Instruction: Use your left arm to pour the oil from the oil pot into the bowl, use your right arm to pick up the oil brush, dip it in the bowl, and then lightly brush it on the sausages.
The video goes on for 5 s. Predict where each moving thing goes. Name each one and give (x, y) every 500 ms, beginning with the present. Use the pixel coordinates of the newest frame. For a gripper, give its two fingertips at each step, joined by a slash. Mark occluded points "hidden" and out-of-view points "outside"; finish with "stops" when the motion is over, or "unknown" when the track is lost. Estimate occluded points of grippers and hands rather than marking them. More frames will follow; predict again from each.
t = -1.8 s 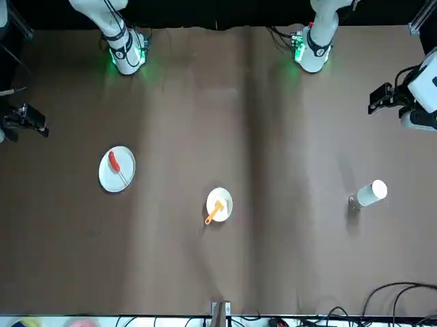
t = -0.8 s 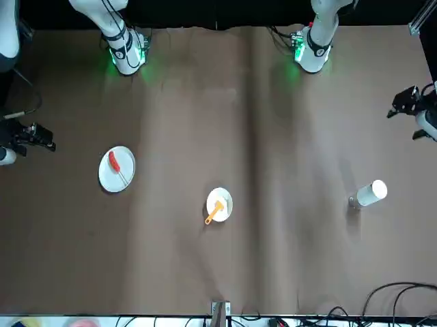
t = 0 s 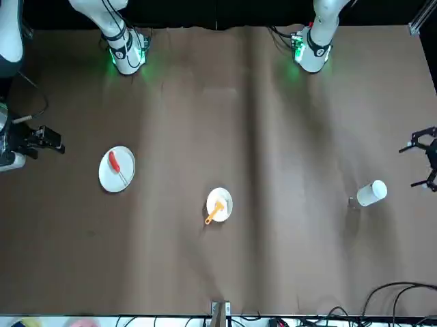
oil pot with white top: (369, 194) (369, 194) (369, 194) (369, 194) (368, 194) (368, 193) (363, 195) (348, 203) (311, 207) (274, 211) (252, 205)
left gripper: (63, 153)/(63, 146) (83, 158)/(83, 152) (100, 164)/(100, 158) (117, 173)/(117, 167) (127, 180)/(126, 174) (133, 183)/(132, 177) (135, 183)/(135, 176) (136, 182)/(136, 176) (138, 181)/(138, 175) stops
right gripper: (399, 151)/(411, 185) (390, 164)/(401, 195) (384, 171)/(395, 199) (371, 175)/(383, 203) (356, 182)/(368, 207) (347, 189)/(358, 210) (343, 194)/(352, 211) (329, 198)/(335, 217) (299, 201)/(307, 221) (270, 204)/(278, 225) (255, 202)/(261, 221)

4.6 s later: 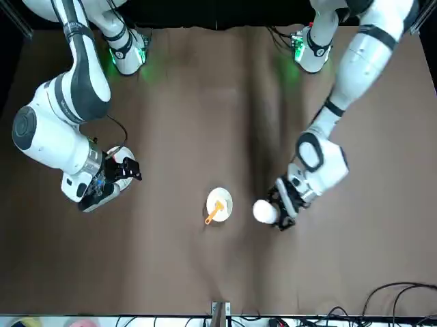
oil pot with white top: (266, 212) (248, 204) (244, 203) (245, 205) (242, 202) (241, 203) (242, 205) (242, 206) (245, 206) (262, 206) (298, 195)
left gripper: (141, 180)/(140, 174) (140, 181)/(139, 175) (140, 181)/(139, 175) (140, 181)/(140, 175) (142, 181)/(141, 176) (145, 185)/(144, 179) (155, 190)/(155, 185) (169, 198)/(169, 193) (184, 210)/(185, 204) (195, 217)/(196, 211) (202, 220)/(203, 214)
right gripper: (264, 204)/(272, 225) (253, 201)/(258, 220) (252, 204)/(255, 222) (256, 207)/(258, 225) (255, 206)/(256, 224) (255, 206)/(256, 224) (256, 208)/(258, 226) (256, 209)/(258, 226) (258, 208)/(261, 226) (268, 203)/(274, 222) (293, 189)/(295, 210)

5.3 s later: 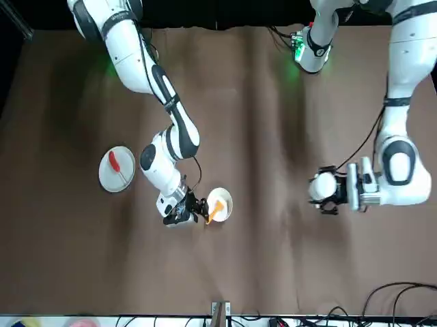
oil pot with white top: (322, 187) (356, 177) (365, 176) (367, 181) (369, 186) (370, 189) (371, 192) (371, 194) stops
orange oil brush: (216, 211) (216, 210) (216, 210) (216, 209) (216, 209) (216, 207) (214, 206) (212, 209) (187, 213) (146, 197) (115, 184)
left gripper: (207, 221)/(208, 216) (209, 223)/(210, 217) (211, 223)/(211, 217) (210, 224)/(210, 218) (209, 225)/(210, 219) (209, 225)/(210, 220) (209, 227)/(211, 222) (205, 230)/(206, 226) (177, 237)/(179, 233) (135, 223)/(137, 218) (102, 208)/(104, 203)
right gripper: (310, 180)/(310, 202) (335, 180)/(338, 200) (343, 183)/(349, 203) (345, 187)/(352, 206) (347, 190)/(355, 208) (348, 193)/(357, 211) (349, 195)/(358, 211) (349, 195)/(358, 211) (350, 194)/(361, 216) (368, 189)/(381, 215) (383, 184)/(395, 212)

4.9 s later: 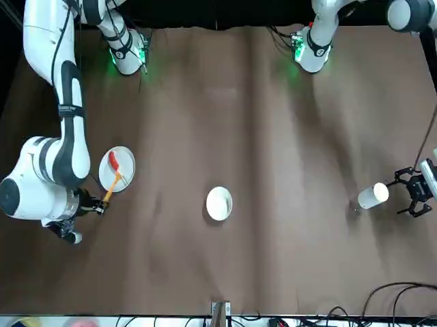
left gripper: (103, 211)/(106, 204) (99, 202)/(101, 197) (102, 196)/(104, 193) (109, 198)/(111, 194) (106, 198)/(109, 194) (112, 198)/(115, 194) (119, 200)/(122, 197) (123, 199)/(126, 196) (113, 194)/(116, 190) (115, 193)/(117, 189) (120, 196)/(123, 192)
right gripper: (386, 185)/(397, 213) (375, 183)/(387, 212) (341, 163)/(341, 170) (329, 140)/(329, 146) (339, 119)/(337, 125) (343, 118)/(341, 124) (343, 118)/(341, 124) (343, 118)/(341, 124) (343, 117)/(341, 123) (344, 118)/(343, 124) (345, 116)/(344, 123)

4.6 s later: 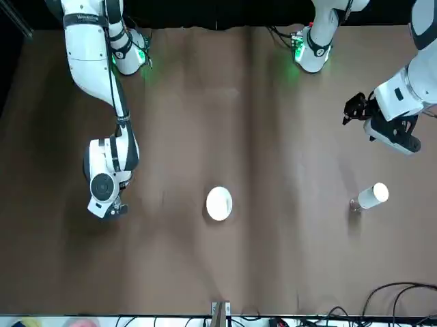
orange oil brush: hidden hidden hidden hidden hidden hidden (197, 212) (208, 212) (211, 209) (214, 205) (217, 201)
small white bowl: (219, 204) (219, 204) (219, 204) (219, 204) (219, 204) (219, 204) (220, 203) (221, 199) (222, 197) stops
white plate: (117, 169) (118, 171) (120, 172) (121, 174) (120, 177) (120, 179) stops
left gripper: (115, 193)/(118, 189) (121, 196)/(124, 193) (127, 200)/(130, 196) (135, 204)/(138, 200) (151, 214)/(154, 210) (166, 224)/(169, 220) (183, 232)/(186, 227) (195, 231)/(197, 225) (198, 229)/(201, 223) (200, 228)/(203, 220) (202, 226)/(205, 217)
right gripper: (345, 119)/(343, 125) (345, 116)/(345, 122) (345, 113)/(346, 119) (346, 111)/(347, 117) (348, 110)/(349, 116) (350, 109)/(352, 115) (350, 112)/(352, 118) (348, 124)/(350, 130) (349, 130)/(351, 136) stops

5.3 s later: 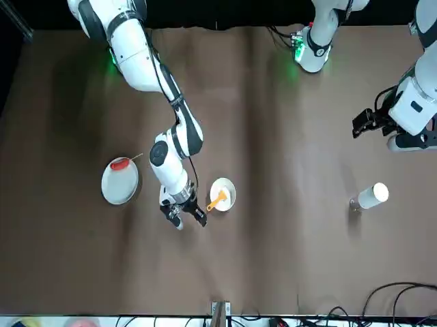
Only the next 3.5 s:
left gripper: (203, 226)/(207, 217) (190, 218)/(194, 212) (137, 198)/(139, 191) (104, 170)/(105, 163) (91, 137)/(92, 131) (86, 114)/(87, 107) (87, 107)/(87, 101) (85, 107)/(85, 101)

